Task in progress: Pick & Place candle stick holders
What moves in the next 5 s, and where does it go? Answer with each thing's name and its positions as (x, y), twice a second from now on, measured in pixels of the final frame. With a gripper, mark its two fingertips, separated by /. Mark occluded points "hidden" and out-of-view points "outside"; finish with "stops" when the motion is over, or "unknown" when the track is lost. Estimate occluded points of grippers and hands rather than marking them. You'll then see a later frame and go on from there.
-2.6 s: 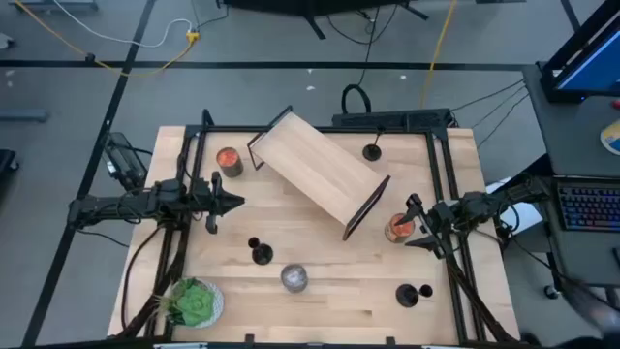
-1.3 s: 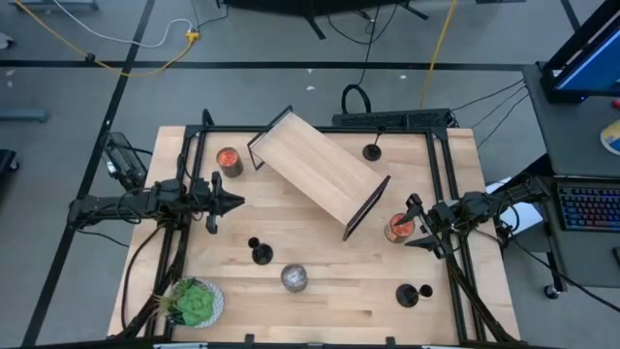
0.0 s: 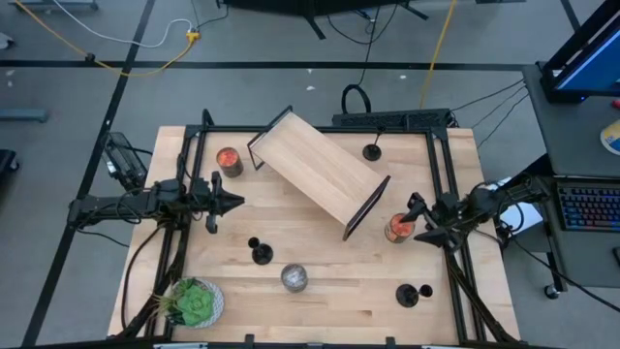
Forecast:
robot's left gripper: (245, 199)/(244, 201) (241, 190)/(240, 192) (241, 188)/(240, 190) (240, 183)/(240, 185) (239, 177)/(239, 179) (239, 177)/(239, 179) (239, 177)/(239, 179) (239, 177)/(239, 179) (238, 176)/(239, 178) stops
robot's right gripper: (415, 238)/(401, 222) (433, 229)/(422, 208) (422, 197)/(417, 179) (423, 151)/(432, 139) (421, 116)/(443, 107) (422, 88)/(445, 84) (408, 86)/(430, 83) (407, 89)/(429, 88) (392, 102)/(414, 100) (338, 141)/(352, 130) (359, 129)/(372, 123)

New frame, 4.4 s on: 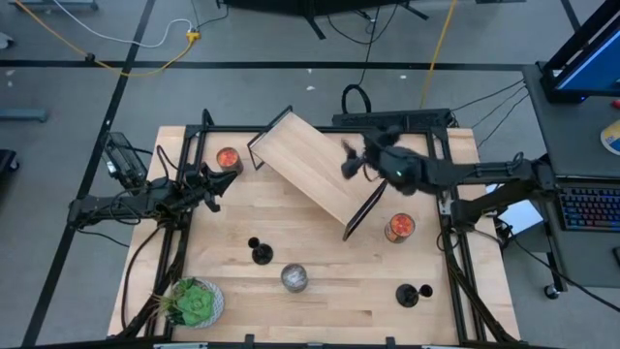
robot's right gripper: (340, 138)/(356, 127) (354, 128)/(368, 122) (366, 127)/(379, 123) (370, 119)/(383, 114) (374, 114)/(389, 107) (379, 122)/(394, 115) (378, 126)/(392, 120) (377, 129)/(391, 123) (383, 132)/(389, 129) (385, 133)/(386, 133) (392, 128)/(392, 128)

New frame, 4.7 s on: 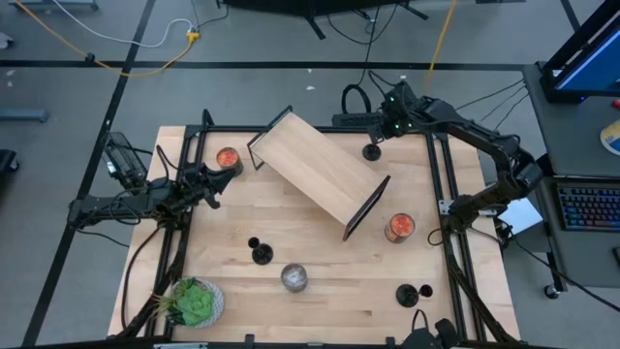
black candlestick holder: (374, 145) (370, 132) (365, 118) (347, 130) (325, 149) (303, 168) (293, 184) (288, 197) (291, 202) stops
robot's left gripper: (235, 170)/(236, 171) (235, 170)/(236, 171) (231, 165)/(232, 167) (231, 165)/(231, 166) (233, 171)/(233, 172) (226, 170)/(224, 171) (244, 164)/(243, 168) (284, 174)/(284, 186) (302, 177)/(304, 190) (313, 184)/(314, 195) (312, 190)/(312, 191)
robot's right gripper: (386, 132)/(386, 131) (393, 127)/(393, 127) (383, 117)/(383, 117) (366, 112)/(366, 112) (349, 124)/(349, 124) (325, 150)/(325, 150) (311, 169)/(311, 169) (309, 175)/(309, 175) (310, 181)/(310, 181) stops

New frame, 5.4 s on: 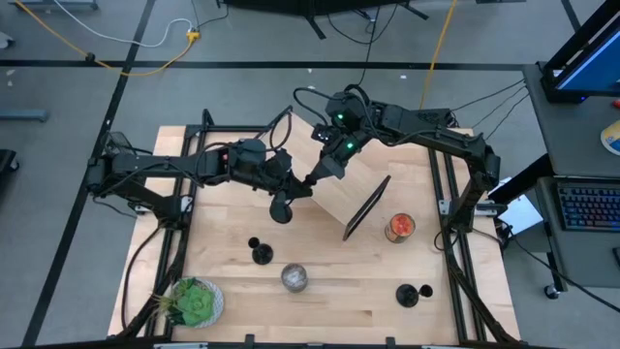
black candlestick holder: (290, 202) (286, 200) (278, 197) (265, 154) (270, 140) (268, 138) (266, 136) (264, 135) (265, 137) (268, 139) (269, 140)
robot's left gripper: (312, 189)/(312, 191) (309, 190)/(309, 192) (299, 183)/(300, 184) (280, 133)/(281, 135) (280, 119)/(281, 121) (272, 116)/(273, 117) (268, 117)/(269, 118) (268, 117)/(269, 118) (269, 117)/(270, 118) (273, 120)/(274, 121) (274, 120)/(276, 123)
robot's right gripper: (308, 183)/(308, 182) (308, 182)/(309, 179) (314, 165)/(314, 163) (321, 152)/(321, 147) (330, 154)/(330, 148) (349, 146)/(350, 139) (371, 149)/(372, 142) (385, 151)/(388, 145) (388, 168)/(389, 162) stops

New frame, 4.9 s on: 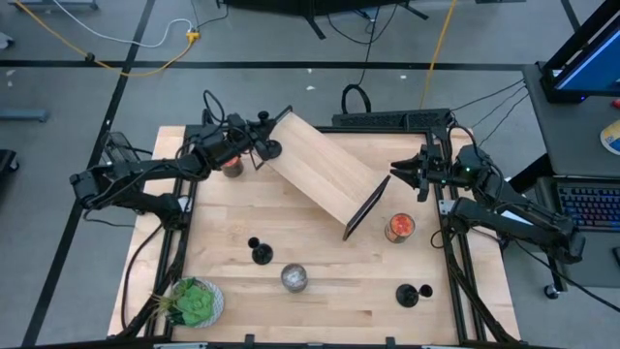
robot's left gripper: (274, 120)/(276, 122) (274, 121)/(279, 126) (266, 114)/(275, 124) (255, 114)/(264, 124) (251, 136)/(254, 148) (251, 172)/(254, 183) (250, 213)/(257, 222) (245, 225)/(254, 233) (244, 232)/(254, 241) (246, 234)/(256, 244) (251, 239)/(255, 243)

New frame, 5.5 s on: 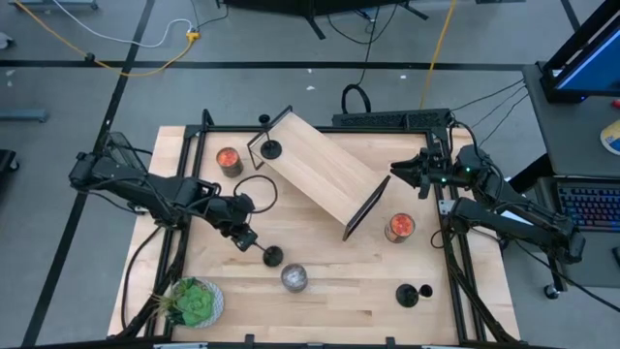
black candlestick holder: (265, 251) (280, 233) (295, 216) (318, 207) (321, 196) (322, 193) (322, 193) stops
robot's left gripper: (251, 238)/(252, 238) (249, 230)/(249, 231) (268, 202)/(268, 203) (295, 194)/(295, 195) (299, 183)/(299, 184) (299, 182)/(299, 182) stops
robot's right gripper: (390, 169)/(390, 165) (389, 160)/(389, 157) (375, 164)/(373, 157) (342, 178)/(340, 169) (321, 193)/(317, 179) (304, 195)/(300, 178) (297, 196)/(293, 181) (296, 194)/(293, 184) (295, 193)/(295, 192) stops

